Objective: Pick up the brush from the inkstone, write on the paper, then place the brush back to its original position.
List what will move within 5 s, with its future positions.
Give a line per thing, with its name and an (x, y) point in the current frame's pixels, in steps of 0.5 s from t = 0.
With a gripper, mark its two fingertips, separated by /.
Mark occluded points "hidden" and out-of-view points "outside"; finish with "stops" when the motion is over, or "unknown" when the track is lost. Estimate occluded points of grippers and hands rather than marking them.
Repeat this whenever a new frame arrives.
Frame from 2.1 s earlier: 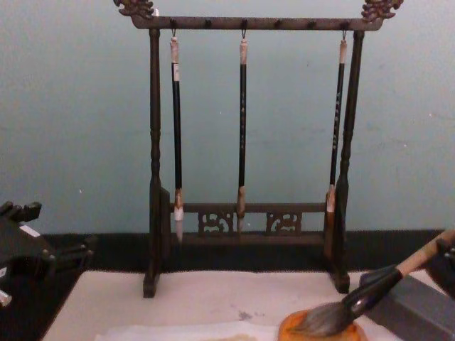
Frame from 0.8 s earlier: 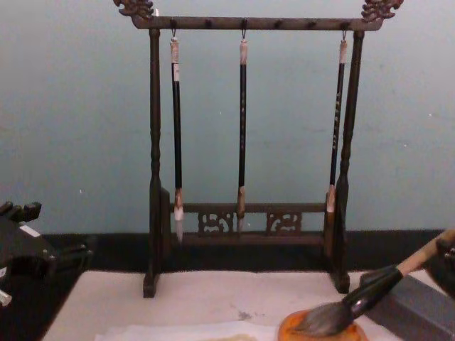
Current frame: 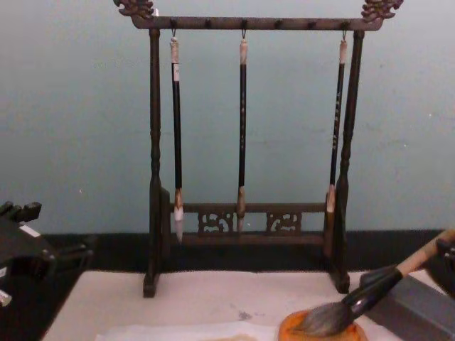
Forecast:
right gripper: (454, 210)/(441, 247) (454, 210)/(441, 247) (454, 206)/(441, 232) (443, 213)/(453, 255) (432, 208)/(454, 261) (423, 206)/(448, 263) (416, 208)/(440, 266) (412, 213)/(433, 269) (411, 219)/(431, 271) (413, 222)/(431, 268) (423, 231)/(433, 255)

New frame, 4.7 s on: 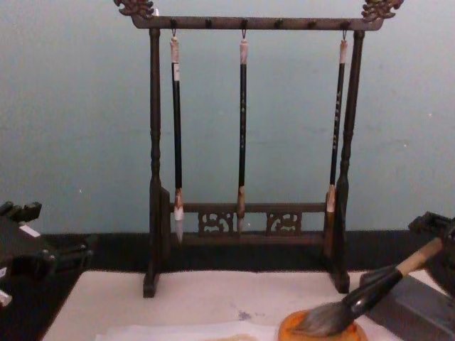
large calligraphy brush with wooden handle: (390, 277) (390, 281) (392, 277) (390, 260) (384, 225) (385, 196) (394, 195) (354, 187) (299, 193) (243, 202) (196, 215)
right gripper: (414, 226)/(431, 263) (428, 235)/(434, 250) (426, 229)/(434, 239) (420, 207)/(430, 214) (408, 161)/(420, 165) (400, 119)/(413, 122) (399, 110)/(412, 111) (353, 101)/(366, 100) (294, 106)/(306, 104) (234, 115)/(246, 110) (182, 125)/(194, 119)

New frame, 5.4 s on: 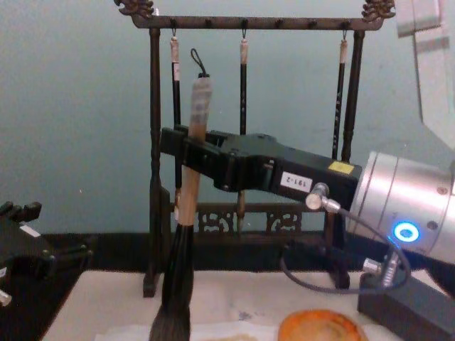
large calligraphy brush with wooden handle: (184, 232) (181, 249) (183, 253) (189, 250) (192, 247) (192, 247) (194, 248) (201, 241) (208, 234) (216, 216) (245, 179)
right gripper: (166, 141)/(179, 134) (160, 159)/(173, 153) (163, 167)/(176, 161) (168, 167)/(181, 161) (171, 166)/(184, 159) (171, 168)/(184, 161) (172, 172)/(185, 164) (179, 168)/(191, 160) (185, 163)/(196, 155) (194, 143)/(206, 136) (233, 100)/(246, 94)

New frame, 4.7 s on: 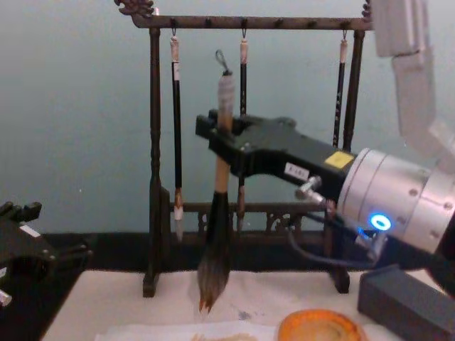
large calligraphy brush with wooden handle: (220, 201) (270, 173) (340, 183) (367, 217) (380, 246) (380, 259) (381, 264) (382, 265) (385, 271) (386, 274) (391, 280)
right gripper: (200, 126)/(213, 119) (264, 92)/(276, 88) (352, 104)/(363, 106) (388, 145)/(400, 148) (404, 177)/(416, 181) (406, 194)/(418, 198) (409, 203)/(420, 207) (407, 202)/(422, 213) (400, 192)/(427, 237) (397, 188)/(428, 248) (407, 195)/(438, 256)

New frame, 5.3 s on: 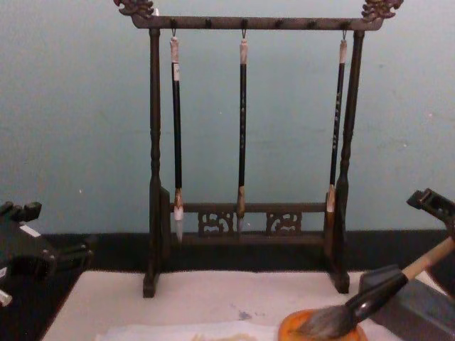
right gripper: (414, 199)/(444, 261) (428, 209)/(454, 269) outside outside (454, 195)/(422, 215) (454, 204)/(418, 237) (454, 210)/(414, 251) stops

